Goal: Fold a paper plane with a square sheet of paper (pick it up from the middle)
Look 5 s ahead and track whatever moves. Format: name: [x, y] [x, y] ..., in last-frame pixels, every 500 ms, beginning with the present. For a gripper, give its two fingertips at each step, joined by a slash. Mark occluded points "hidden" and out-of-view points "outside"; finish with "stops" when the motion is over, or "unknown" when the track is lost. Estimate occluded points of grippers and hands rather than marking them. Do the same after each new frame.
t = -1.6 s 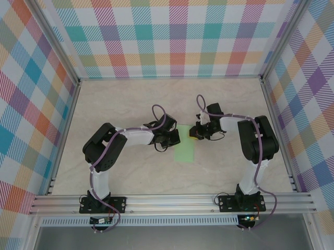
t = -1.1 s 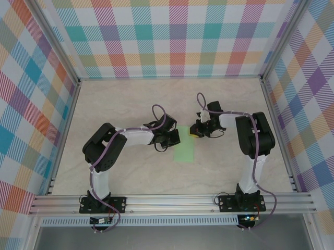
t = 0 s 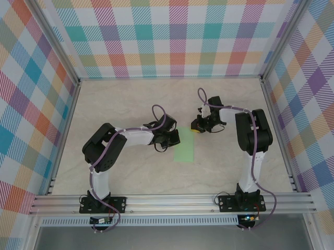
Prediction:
robot's left gripper: [178, 143]/[178, 143] [178, 143]/[178, 143] [178, 143]/[178, 143] [178, 143]/[178, 143] [178, 143]/[178, 143] [178, 143]/[178, 143] [178, 143]/[178, 143] [171, 146]/[171, 145] [164, 148]/[170, 146] stops
robot's right gripper: [191, 129]/[191, 129] [190, 124]/[191, 124] [191, 127]/[191, 128] [191, 133]/[192, 134] [189, 157]/[190, 157] [189, 157]/[190, 158] [189, 160]/[191, 161] [188, 155]/[192, 157] [185, 149]/[190, 150] stops

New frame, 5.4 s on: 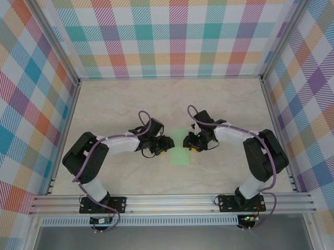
robot's left gripper: [166, 150]/[173, 147] [166, 150]/[173, 146] [168, 151]/[174, 148] [167, 159]/[173, 155] [170, 161]/[176, 157] [169, 160]/[175, 156] [171, 160]/[175, 157] [173, 157]/[177, 153] [173, 154]/[176, 151] [173, 149]/[174, 148] [174, 149]/[174, 149]
robot's right gripper: [185, 147]/[189, 149] [185, 149]/[189, 150] [185, 149]/[189, 151] [185, 149]/[189, 151] [185, 149]/[189, 151] [185, 149]/[189, 151] [185, 149]/[189, 151] [185, 149]/[189, 151] [184, 149]/[189, 151] [185, 151]/[190, 154] [180, 153]/[190, 155]

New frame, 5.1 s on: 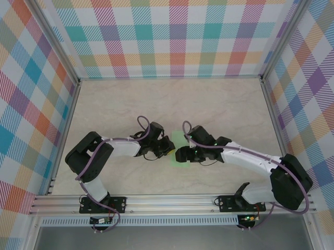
robot's left gripper: [174, 149]/[174, 149] [174, 149]/[174, 149] [174, 149]/[175, 149] [174, 149]/[175, 149] [167, 146]/[173, 142] [172, 158]/[175, 157] [172, 161]/[174, 160] [167, 160]/[168, 159] stops
robot's right gripper: [177, 158]/[187, 157] [171, 164]/[182, 160] [173, 161]/[179, 158] [178, 158]/[178, 157] [183, 156]/[183, 156] [187, 153]/[187, 153] [189, 155]/[189, 155] [183, 153]/[183, 153] stops

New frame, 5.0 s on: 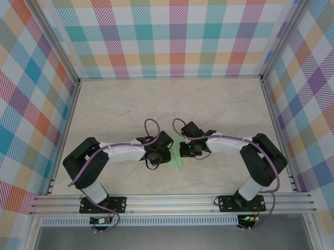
robot's left gripper: [165, 160]/[167, 159] [165, 160]/[167, 159] [165, 160]/[167, 159] [165, 160]/[167, 159] [165, 159]/[167, 159] [170, 146]/[170, 146] [176, 147]/[176, 147] [176, 150]/[176, 150] stops
robot's right gripper: [182, 154]/[182, 154] [182, 153]/[183, 153] [182, 153]/[183, 153] [182, 153]/[183, 153] [182, 153]/[183, 153] [182, 153]/[183, 153] [182, 153]/[183, 153] [182, 153]/[183, 153] [182, 154]/[183, 153] [182, 149]/[189, 149] [175, 156]/[176, 156]

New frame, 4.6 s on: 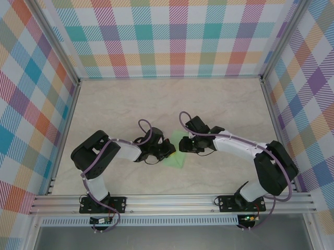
robot's right gripper: [181, 149]/[186, 149] [175, 157]/[176, 157] [175, 160]/[176, 160] [176, 161]/[178, 162] [174, 161]/[175, 161] [176, 165]/[177, 165] [178, 167]/[179, 167] [180, 169]/[181, 170] [182, 168]/[183, 169] [178, 164]/[179, 164] [179, 165]/[179, 165]

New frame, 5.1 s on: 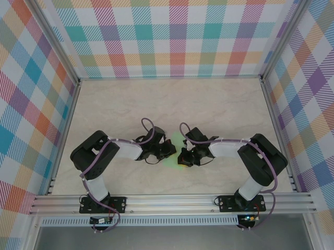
robot's left gripper: [175, 151]/[175, 151] [170, 146]/[170, 146] [167, 143]/[167, 143] [175, 146]/[175, 146] [174, 151]/[174, 151] stops
robot's right gripper: [179, 165]/[179, 165] [179, 165]/[179, 165] [178, 165]/[179, 165] [178, 165]/[179, 165] [177, 164]/[179, 164] [173, 159]/[174, 160] [175, 163]/[176, 164] [178, 168]/[180, 169] [180, 169]/[182, 170] [177, 164]/[178, 165] [178, 165]/[178, 165]

